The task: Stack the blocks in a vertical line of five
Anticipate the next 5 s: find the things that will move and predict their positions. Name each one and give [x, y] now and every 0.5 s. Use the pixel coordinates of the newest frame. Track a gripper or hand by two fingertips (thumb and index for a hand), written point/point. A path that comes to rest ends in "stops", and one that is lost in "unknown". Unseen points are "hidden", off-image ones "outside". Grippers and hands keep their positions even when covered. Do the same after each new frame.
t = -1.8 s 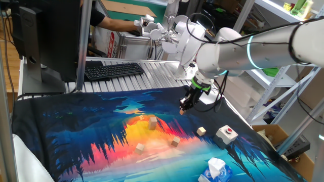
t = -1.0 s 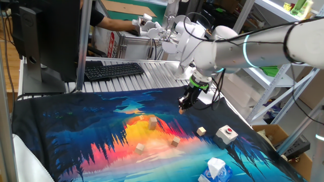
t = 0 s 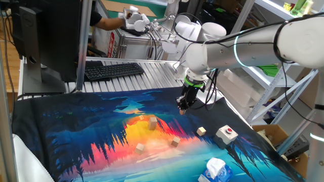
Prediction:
human hand: [126, 18]/[130, 15] [122, 17]/[126, 14] [119, 17]/[123, 13] [119, 16]/[122, 13] [119, 16]/[122, 13] [120, 17]/[124, 13] [122, 17]/[126, 14] [126, 19]/[129, 16] [128, 21]/[132, 18] [131, 23]/[135, 20] [132, 25]/[135, 22]
gripper: [182, 113]/[182, 113] [182, 113]/[182, 113] [182, 113]/[182, 113] [182, 113]/[182, 113] [182, 113]/[182, 113] [183, 113]/[183, 113] [184, 112]/[187, 112] [191, 118]/[196, 116] [194, 120]/[201, 117] [199, 125]/[206, 122] [200, 128]/[207, 125]

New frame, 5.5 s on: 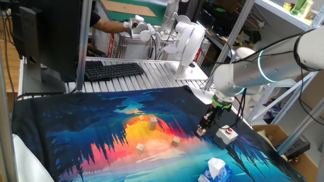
light wooden cube: [201, 131] [201, 131] [201, 131] [200, 131] [197, 127] [191, 121] [184, 116] [180, 117] stops
human hand: [133, 27]/[136, 24] [133, 28]/[136, 25] [133, 28]/[136, 25] [133, 28]/[136, 25] [129, 24]/[133, 21] [123, 19]/[127, 16] [118, 16]/[121, 12] stops
gripper: [200, 131]/[208, 128] [200, 132]/[207, 129] [201, 132]/[205, 131] [201, 132]/[204, 130] [196, 128]/[200, 126] [189, 120]/[193, 119] [182, 116]/[186, 115] [178, 117]/[183, 117] stops

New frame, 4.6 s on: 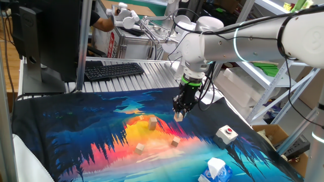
light wooden cube: [179, 117] [179, 117] [178, 117] [178, 117] [178, 117] [177, 116] [173, 114] [168, 113] [162, 113] [157, 113] [156, 113]
human hand: [115, 15]/[118, 11] [116, 14]/[119, 11] [121, 17]/[125, 13] [128, 20]/[132, 17] [133, 22]/[136, 19] [132, 22]/[135, 19] [129, 21]/[133, 18] [126, 20]/[129, 17] [123, 20]/[126, 17] [120, 20]/[124, 17] [120, 21]/[123, 17]
gripper: [178, 117]/[182, 117] [178, 117]/[182, 116] [178, 117]/[182, 117] [178, 118]/[182, 116] [177, 117]/[181, 116] [177, 117]/[181, 116] [171, 114]/[175, 113] [165, 112]/[169, 111] [158, 112]/[163, 111] [155, 113]/[160, 113] [154, 114]/[159, 113]

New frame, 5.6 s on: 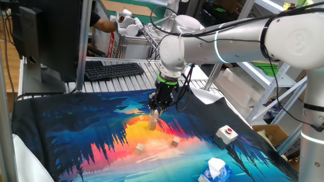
human hand: [119, 22]/[123, 18] [119, 22]/[123, 19] [119, 23]/[123, 19] [119, 23]/[123, 20] [119, 23]/[123, 20] [120, 23]/[123, 19] [120, 22]/[123, 18] [119, 23]/[123, 19] [118, 25]/[122, 21] [118, 28]/[121, 24] [118, 31]/[122, 27]
gripper: [153, 114]/[158, 114] [153, 115]/[157, 114] [153, 116]/[158, 116] [153, 117]/[158, 116] [153, 117]/[158, 116] [152, 116]/[159, 117] [152, 114]/[165, 114] [155, 118]/[167, 119] [152, 125]/[164, 126] [150, 133]/[162, 134] [151, 139]/[163, 140]

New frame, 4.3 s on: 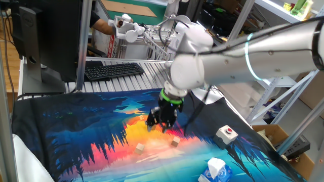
human hand: [117, 27]/[121, 23] [118, 30]/[121, 26] [118, 32]/[122, 28] [120, 34]/[124, 30] [122, 36]/[126, 32] [123, 36]/[126, 33] [125, 36]/[128, 32] stops
gripper: [150, 132]/[162, 133] [150, 138]/[162, 139] [151, 141]/[163, 142] [151, 141]/[163, 141] [151, 141]/[163, 141] [152, 141]/[162, 141] [153, 142]/[161, 141] [153, 142]/[161, 141] [153, 142]/[161, 141] [155, 142]/[159, 141] [152, 141]/[161, 140]

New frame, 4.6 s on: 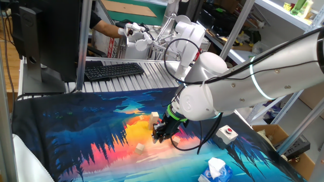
human hand: [128, 35]/[131, 32] [125, 33]/[129, 30] [123, 32]/[126, 28] [123, 32]/[127, 28] [125, 33]/[129, 30] [127, 34]/[131, 31] [128, 34]/[131, 31] [128, 35]/[132, 32] [129, 36]/[133, 32] [131, 37]/[135, 34] [133, 39]/[137, 36]

